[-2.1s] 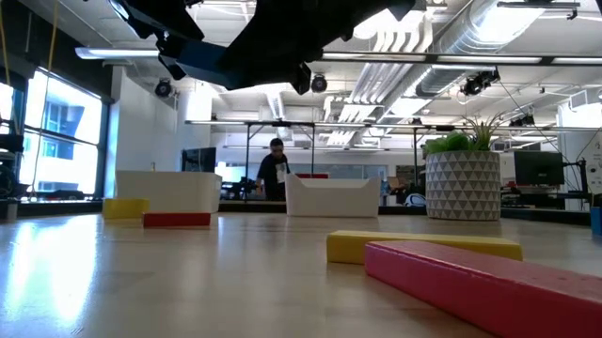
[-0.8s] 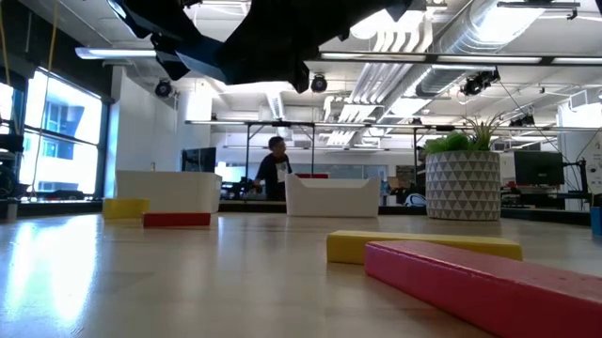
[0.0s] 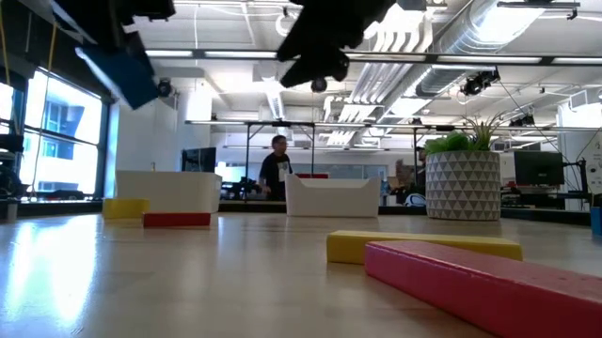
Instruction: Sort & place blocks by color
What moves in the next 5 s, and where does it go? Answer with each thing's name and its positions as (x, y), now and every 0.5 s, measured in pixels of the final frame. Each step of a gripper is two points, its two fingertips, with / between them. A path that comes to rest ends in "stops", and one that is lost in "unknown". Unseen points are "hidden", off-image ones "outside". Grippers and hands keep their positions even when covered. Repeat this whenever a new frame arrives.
yellow block: hidden hidden hidden hidden hidden hidden hidden hidden hidden (525, 109) (385, 84)
robot's left gripper: (124, 74)/(115, 57) outside outside outside outside outside outside outside outside (160, 36)/(145, 7) (200, 62)/(199, 46)
robot's right gripper: (277, 62)/(281, 84) (370, 101)/(368, 120) (488, 107)/(471, 126) outside outside outside outside outside outside (482, 100)/(481, 102) (357, 67)/(358, 68)

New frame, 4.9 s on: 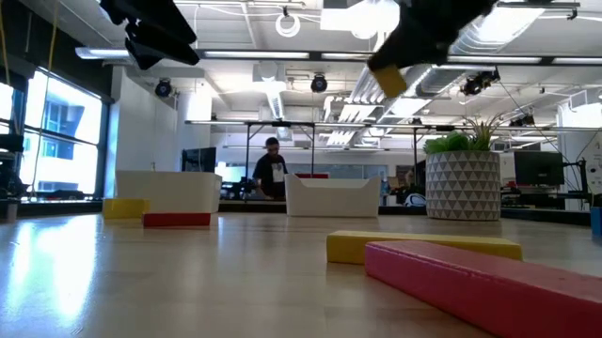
yellow block: (388, 78) (372, 106) (355, 135) (347, 166) (350, 186) hidden hidden hidden hidden hidden hidden
red block: (177, 220) (177, 220) (177, 220) (177, 220) (177, 220) (177, 220) (177, 220) (177, 220) (182, 215) (197, 178) (200, 144)
robot's left gripper: (197, 59)/(194, 43) (206, 65)/(207, 52) (208, 65)/(209, 54) (213, 73)/(216, 63) (216, 98)/(221, 91) (205, 142)/(212, 134) (192, 189)/(200, 187) (178, 224)/(184, 226) (184, 224)/(185, 225) (206, 177)/(208, 177) (203, 136)/(207, 136)
robot's right gripper: (370, 70)/(370, 71) (345, 61)/(347, 61) (334, 113)/(336, 114) (339, 154)/(342, 154) (335, 145)/(346, 147) (340, 94)/(350, 100) (344, 65)/(353, 73) (346, 71)/(355, 78) (344, 66)/(351, 75) (382, 54)/(384, 71) (440, 38)/(438, 66)

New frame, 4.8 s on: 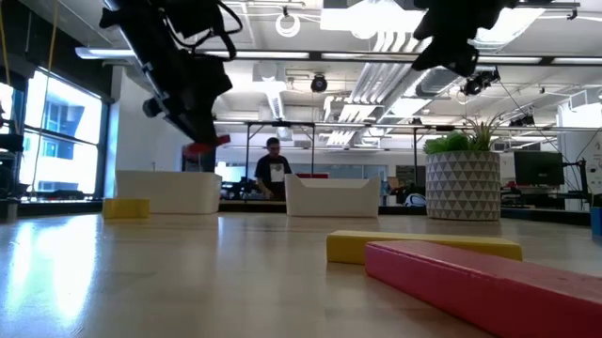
red block: (206, 145) (190, 144) (178, 162) hidden hidden hidden hidden hidden hidden hidden hidden
blue block: hidden hidden hidden hidden hidden hidden hidden (567, 157) (447, 73) (363, 19) (344, 2)
robot's left gripper: (209, 145)/(213, 145) (190, 144)/(195, 145) (177, 162)/(183, 163) (177, 168)/(187, 169) (188, 163)/(197, 162) (206, 140)/(214, 135) (220, 129)/(226, 121) (225, 118)/(226, 111) (248, 68)/(239, 61) outside outside
robot's right gripper: (413, 42)/(412, 67) (476, 33)/(472, 64) (589, 24)/(586, 64) outside outside outside outside (579, 180)/(578, 180) (437, 79)/(436, 80) (350, 10)/(350, 12) outside

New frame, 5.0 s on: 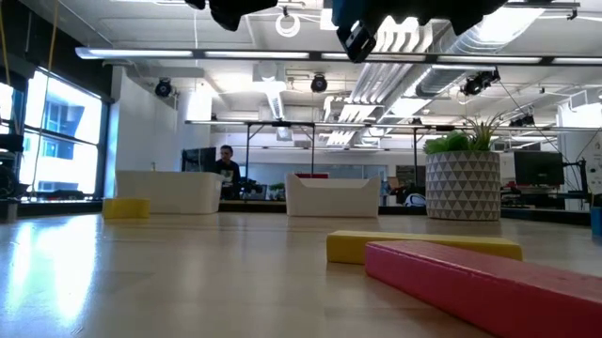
blue block: (344, 2) (326, 10) (316, 26) (314, 47) (314, 58) (313, 65) (311, 73) (270, 70) (168, 57) (62, 37) (2, 33)
robot's left gripper: outside outside (287, 16)/outside (303, 40)/(286, 25) (314, 53)/(298, 43) (308, 47)/(298, 43) (304, 58)/(295, 53) (261, 69)/(248, 63) (173, 49)/(153, 36) (82, 34)/(52, 12) outside
robot's right gripper: outside outside (304, 19)/(303, 21) (302, 35)/(301, 36) (299, 44)/(298, 46) (299, 45)/(298, 47) (293, 44)/(285, 75) (298, 49)/(289, 82) (309, 32)/(296, 70) outside/(292, 14) outside/(315, 30)

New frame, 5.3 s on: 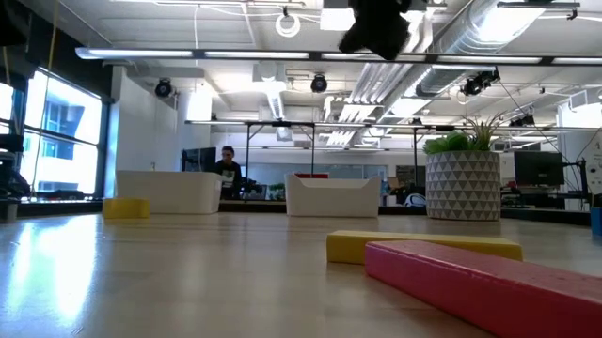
long yellow block: (423, 251) (423, 251) (423, 251) (423, 251) (423, 251) (423, 251) (423, 251) (422, 249) (419, 245) (393, 224) (343, 157)
robot's left gripper: outside outside outside outside outside outside outside outside outside outside (60, 68)/(37, 13)
robot's right gripper: (346, 10)/(339, 45) (419, 43)/(405, 75) (461, 116)/(442, 141) (453, 133)/(430, 163) (455, 138)/(434, 167) (458, 139)/(440, 168) (472, 238)/(448, 249) (465, 272)/(449, 267) (462, 273)/(455, 268) (447, 260)/(441, 256) (389, 178)/(387, 178)

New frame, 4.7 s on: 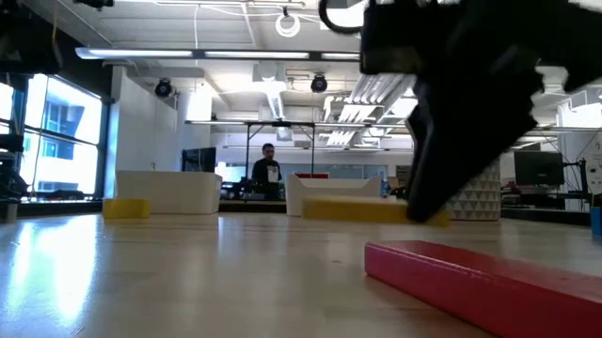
long yellow block: (375, 211) (322, 120) (276, 41) (259, 17) (253, 29) (257, 36) (267, 52) (280, 74) (289, 96) (303, 111) (311, 141)
robot's left gripper: outside (125, 61)/(117, 9) (204, 39)/outside (222, 45)/outside (233, 37)/(236, 12) (235, 33)/(236, 24) (251, 47)/(252, 41) (270, 74)/(271, 70) (279, 93)/(281, 92) (292, 105)/(294, 104) (306, 144)/(307, 144)
robot's right gripper: (416, 225)/(412, 223) (363, 143)/(361, 144) (308, 53)/(309, 58) (290, 33)/(292, 37) (283, 45)/(285, 47) (282, 49)/(286, 50) (278, 59)/(284, 59) (304, 15)/(314, 26) (305, 1)/(317, 20) outside/(318, 18) (320, 10)/(334, 31)

